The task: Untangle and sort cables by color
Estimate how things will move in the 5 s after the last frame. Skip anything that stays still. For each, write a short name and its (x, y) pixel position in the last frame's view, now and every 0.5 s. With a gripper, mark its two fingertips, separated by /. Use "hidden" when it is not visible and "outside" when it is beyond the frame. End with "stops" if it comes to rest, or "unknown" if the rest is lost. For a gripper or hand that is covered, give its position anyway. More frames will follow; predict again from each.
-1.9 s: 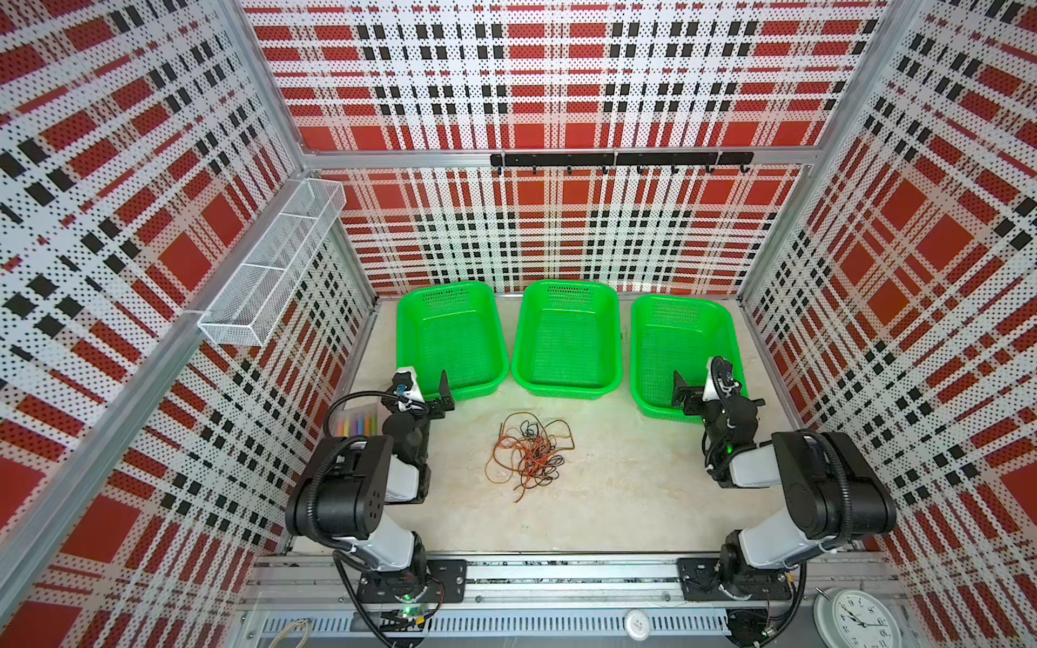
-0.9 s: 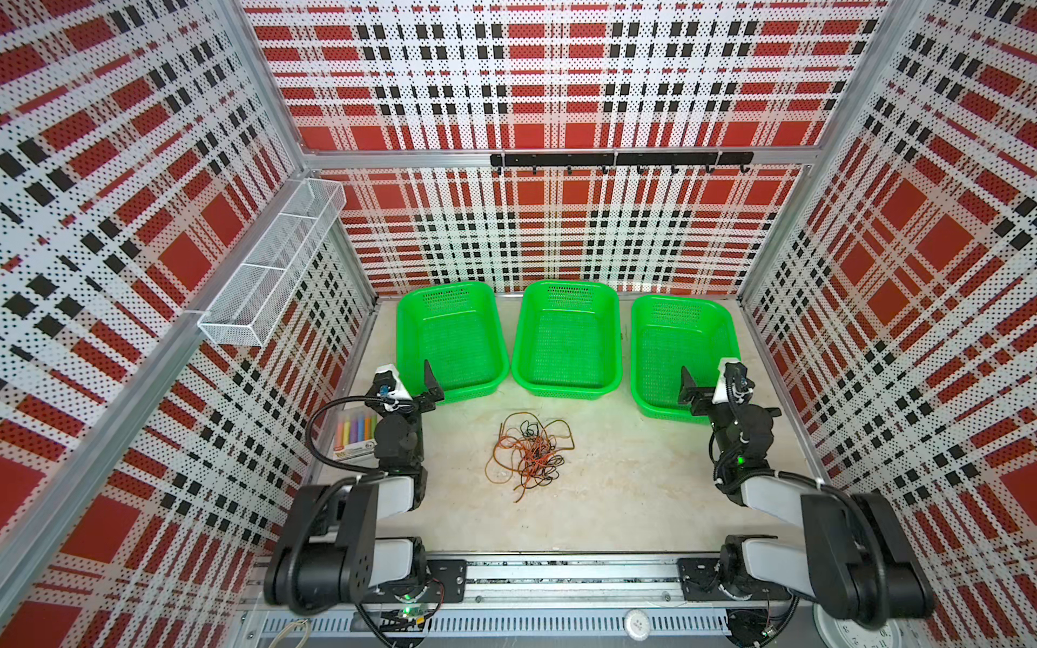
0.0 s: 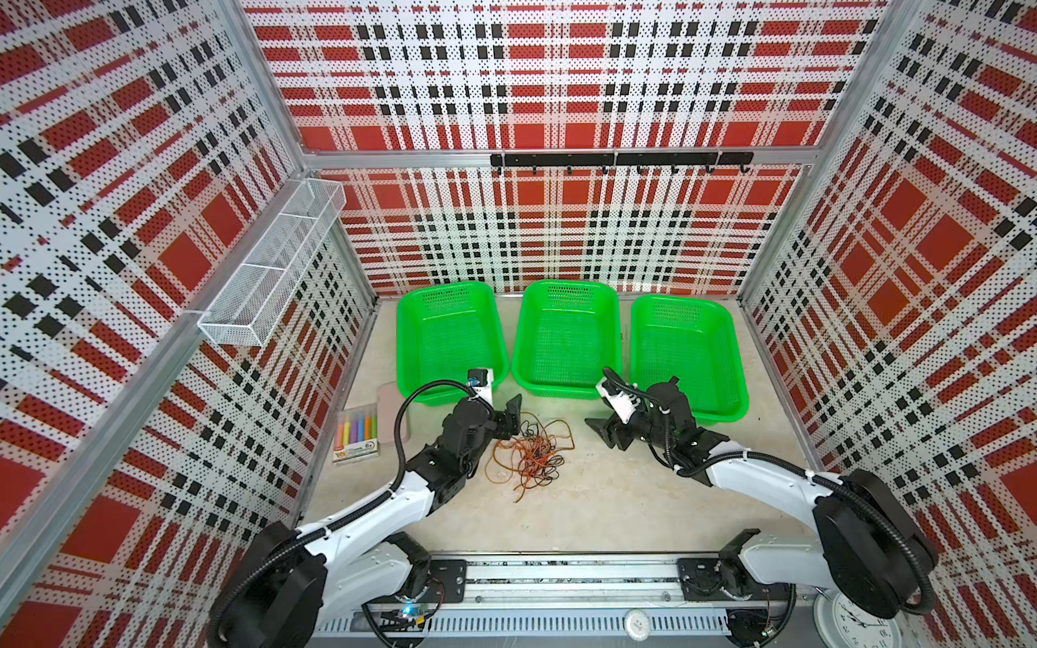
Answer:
red cable: (538, 446) (538, 446) (548, 442) (555, 436) (554, 423) (550, 417) (549, 409) (542, 382) (545, 360) (557, 353) (565, 355)
red cable: (528, 460) (528, 460) (535, 459) (540, 456) (543, 446) (543, 446) (545, 443) (545, 433) (546, 424) stops
orange cable: (523, 457) (523, 457) (531, 456) (537, 453) (540, 442) (541, 444) (545, 441) (543, 432) (542, 423) stops
black cable: (540, 452) (540, 452) (545, 452) (549, 450) (546, 442) (542, 441) (542, 437) (540, 428) stops
robot's left gripper: (487, 394)/(519, 397) (501, 414)/(524, 419) (531, 414)/(532, 415) (549, 400)/(550, 400) (549, 385)/(550, 386) (556, 379)/(558, 380) (558, 364)/(559, 365) (533, 320)/(535, 320) (534, 285)/(535, 286) (553, 284)/(555, 284) (567, 292)/(569, 293)
robot's right gripper: (586, 421)/(603, 402) (582, 424)/(598, 406) (582, 418)/(597, 402) (579, 420)/(593, 404) (575, 427)/(591, 413) (575, 427)/(591, 410) (573, 427)/(575, 425) (576, 427)/(577, 426) (580, 428)/(582, 427) (576, 417)/(596, 401) (558, 398)/(578, 379)

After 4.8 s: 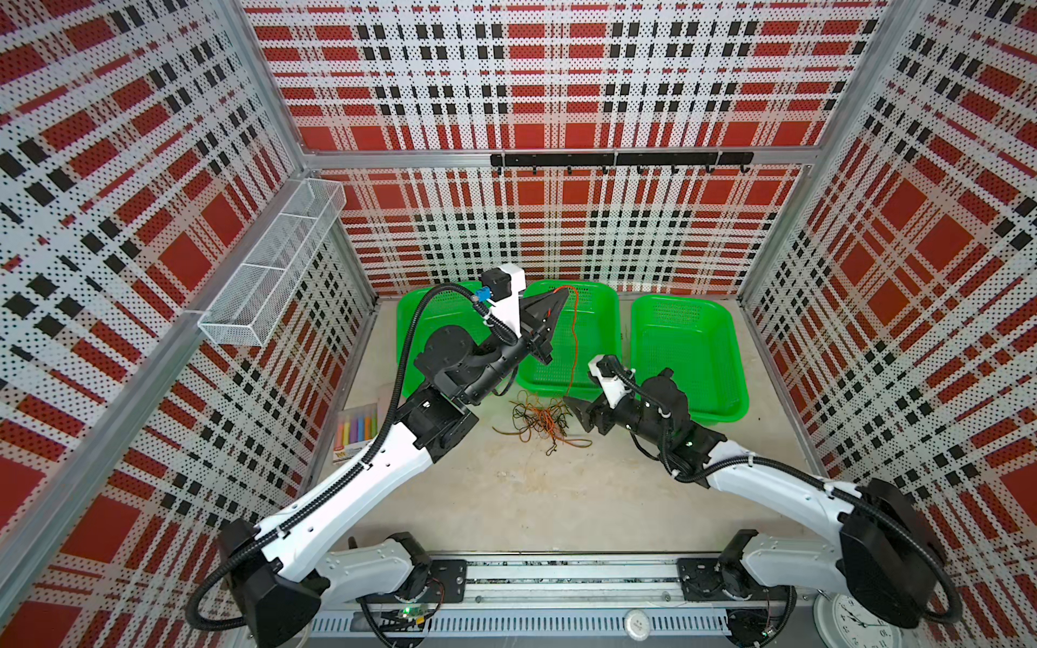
red cable: (565, 355) (565, 355) (572, 337) (569, 330) (599, 319) (672, 303) (682, 335) (668, 358) stops
black cable: (538, 421) (541, 421) (553, 420) stops
robot's left gripper: (565, 291)/(567, 292) (564, 292)/(565, 292) (536, 313)/(538, 314) (529, 333)/(531, 334) (546, 339)/(560, 345) (542, 351)/(565, 361) (529, 379)/(556, 390) (518, 399)/(544, 408) (513, 409)/(539, 414) (513, 408)/(545, 416) (512, 393)/(545, 406)
robot's right gripper: (564, 399)/(587, 376) (567, 384)/(569, 383) (582, 349)/(583, 348) (591, 337)/(592, 336) (638, 307)/(639, 306) (712, 286)/(713, 286) (707, 322)/(709, 322) (691, 357)/(705, 358) (694, 334)/(735, 334) (588, 425)/(607, 408) (579, 459)/(594, 440)

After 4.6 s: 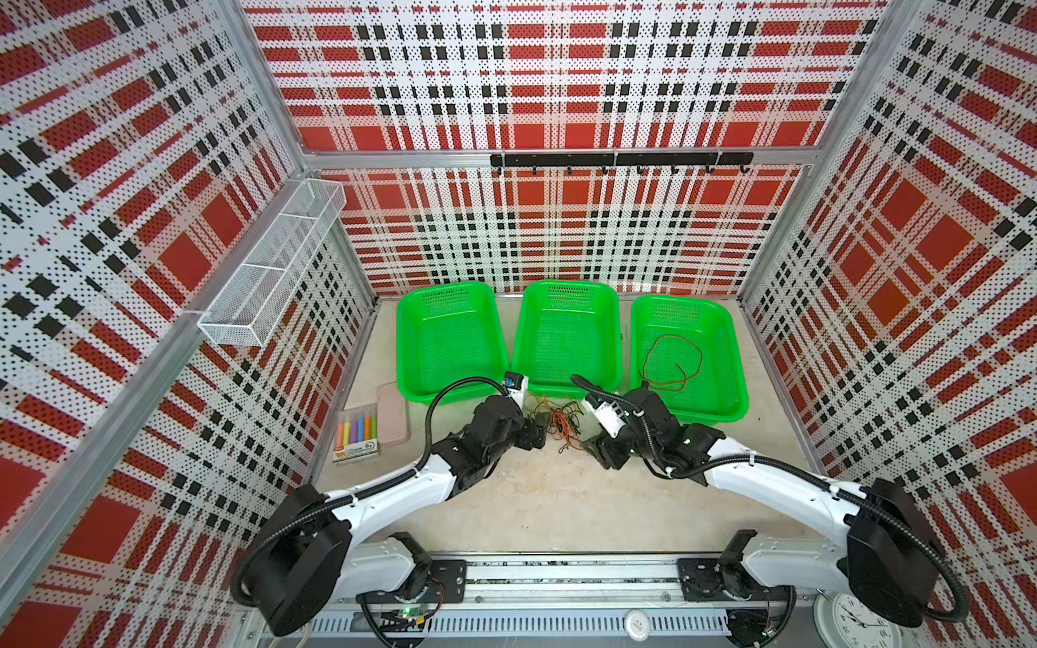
red cable: (559, 426) (564, 424) (569, 422) (571, 419) (569, 414) (569, 410) (574, 405) (583, 428) (579, 433) stops
orange cable: (557, 423) (562, 423) (566, 423) (567, 421) (564, 416) (563, 412) (565, 408) (577, 437) (571, 443) (567, 449) (568, 451)
black cable: (556, 420) (562, 421) (568, 422) (571, 422) (569, 418) (569, 415) (572, 411) (583, 434) (579, 438) stops
robot's left gripper: (517, 407)/(550, 416) (499, 389)/(532, 400) (501, 397)/(532, 421) (546, 413)/(563, 437) (558, 413)/(575, 431) (569, 416)/(571, 418) (552, 407)/(574, 428) (554, 399)/(568, 422) (572, 416)/(581, 443) (556, 405)/(567, 438) (572, 427)/(577, 447)
robot's right gripper: (584, 444)/(601, 426) (578, 456)/(591, 439) (586, 422)/(588, 420) (588, 413)/(589, 411) (583, 410)/(583, 408) (581, 401)/(581, 399) (594, 392)/(595, 390) (594, 409)/(595, 407) (590, 412)/(590, 410) stops

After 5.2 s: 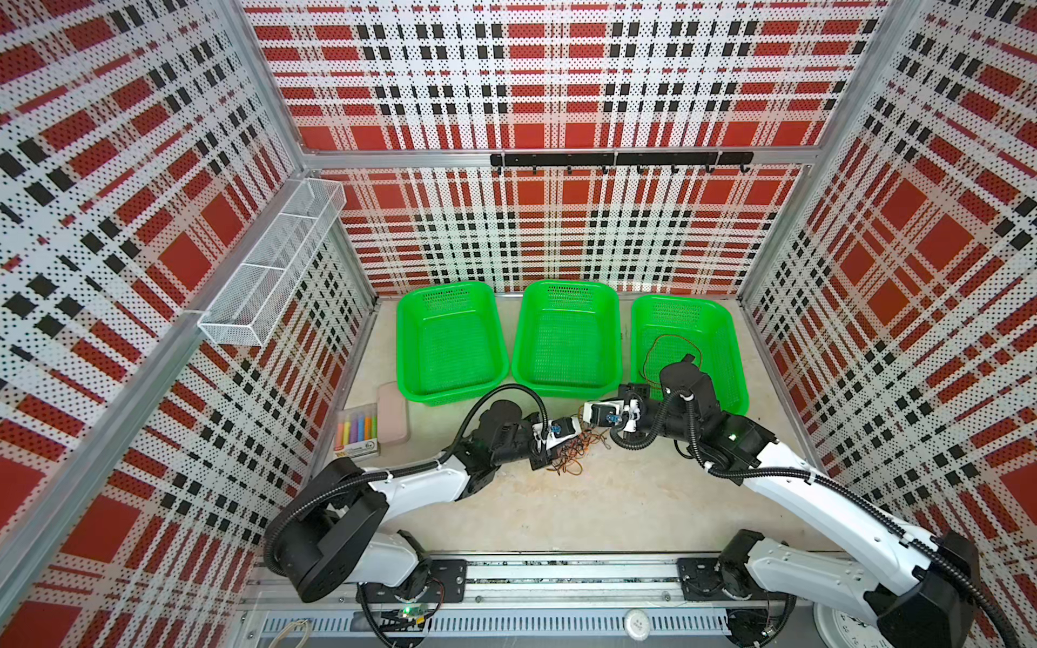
red cable: (577, 441) (591, 413) (603, 389) (609, 379) (608, 392) (608, 405) (606, 413) (607, 408) (608, 401) (624, 374) (638, 355)
orange cable: (569, 450) (573, 443) (577, 436) (580, 428) (591, 436) (603, 444) (598, 449) (597, 450) (590, 451) (586, 446) (586, 443)
black cable: (577, 442) (581, 430) (585, 420) (588, 413) (595, 421) (603, 429) (603, 437) (602, 440) (595, 440) (588, 433) (587, 428)
robot's left gripper: (575, 433)/(576, 437) (565, 428)/(566, 430) (564, 422)/(565, 423) (566, 415)/(567, 416) (574, 428)/(576, 431) (559, 414)/(584, 450) (587, 390)/(603, 426) (593, 416)/(597, 433) (582, 431)/(582, 432) (564, 425)/(565, 427) (569, 419)/(570, 420)
robot's right gripper: (590, 404)/(590, 402) (621, 371)/(622, 369) (644, 333)/(645, 332) (656, 323)/(657, 321) (634, 338)/(635, 336) (616, 364)/(617, 363) (611, 371)/(612, 369) (612, 362)/(612, 360) (625, 352)/(626, 350) (667, 313)/(669, 311) (687, 298)/(689, 297)

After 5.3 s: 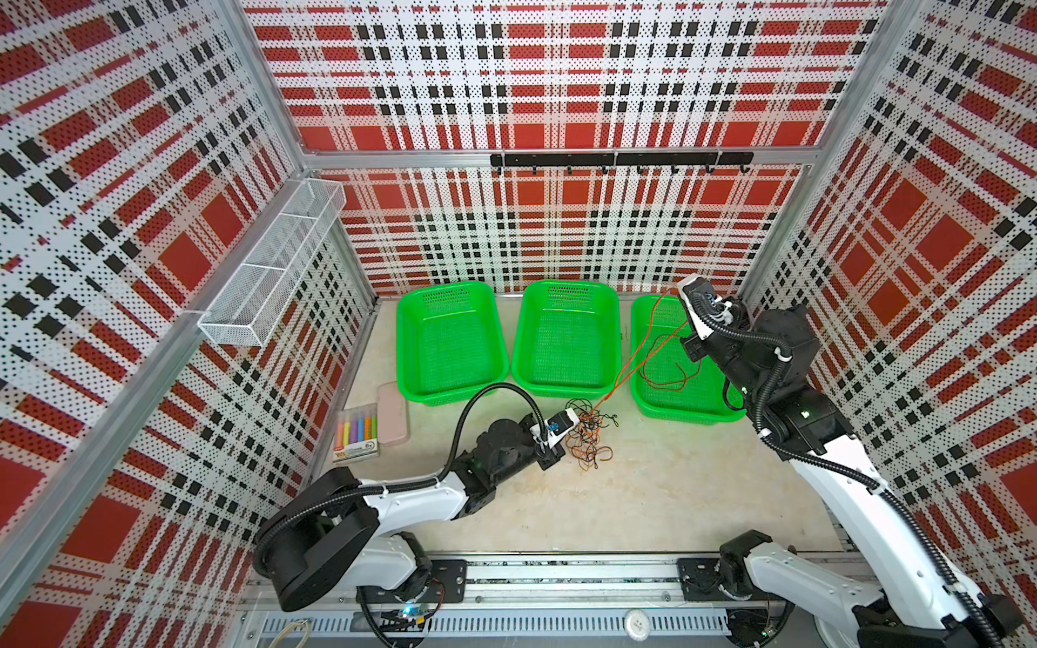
red cable: (640, 353) (624, 367) (617, 376) (621, 368) (645, 325) (656, 296) (666, 302) (666, 329) (666, 355) (668, 367) (671, 369)
robot's left gripper: (572, 420)/(572, 421) (565, 428)/(570, 435) (568, 420)/(583, 444) (587, 413)/(596, 428) (582, 422)/(583, 423) (569, 418)/(579, 431) (550, 405)/(579, 439) (532, 396)/(567, 423) (525, 387)/(562, 410) (543, 409)/(566, 432) (564, 417)/(577, 440)
robot's right gripper: (683, 295)/(685, 293) (644, 311)/(645, 310) (631, 318)/(632, 316) (631, 314)/(632, 313) (675, 263)/(677, 262) (689, 244)/(691, 242) (713, 235)/(715, 234) (720, 265)/(722, 264) (689, 340)/(713, 332) (684, 348)/(726, 339) (685, 350)/(728, 343)

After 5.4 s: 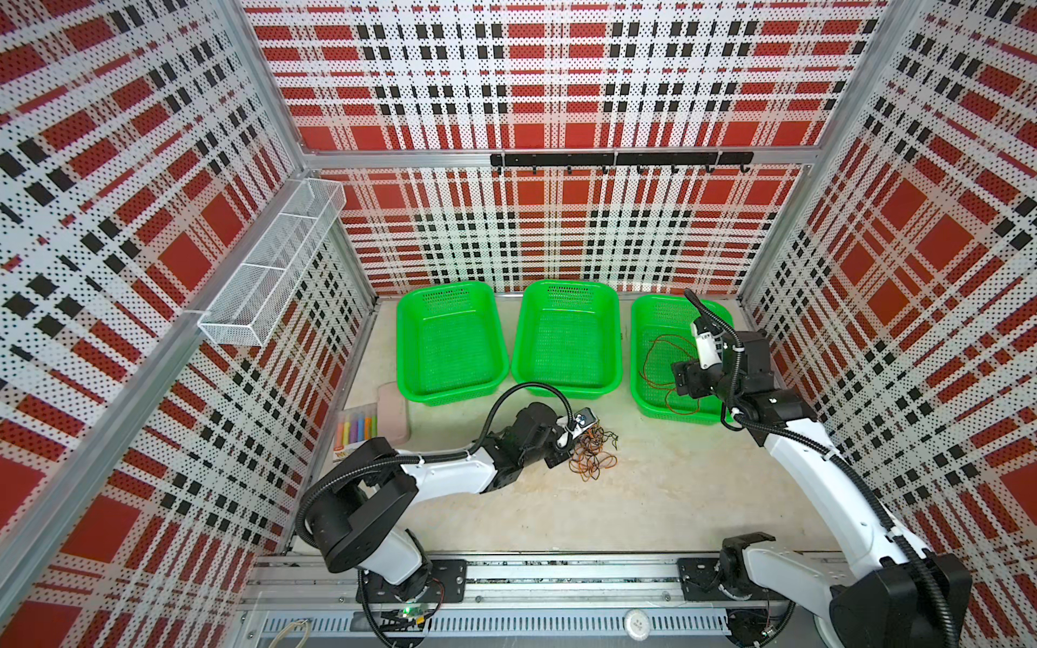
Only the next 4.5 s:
orange cable: (593, 454) (593, 454) (584, 444) (572, 431) (579, 399) (578, 410) stops
black cable: (595, 446) (595, 446) (588, 438) (580, 429) (575, 408) (577, 423) (578, 418) (585, 426) stops
robot's left gripper: (574, 425)/(578, 433) (573, 436)/(573, 437) (574, 415)/(575, 416) (581, 377)/(582, 378) (587, 358)/(588, 359) (588, 356)/(589, 358) (594, 361)/(595, 362) (602, 368)/(603, 369) (558, 346)/(588, 380) (534, 383)/(559, 408)
robot's right gripper: (673, 366)/(711, 357) (654, 376)/(679, 367) (616, 402)/(637, 388) (589, 413)/(609, 391) (580, 412)/(598, 395) (596, 404)/(621, 384) (591, 403)/(612, 381) (585, 389)/(590, 382) (587, 389)/(588, 388) (583, 377)/(584, 376)

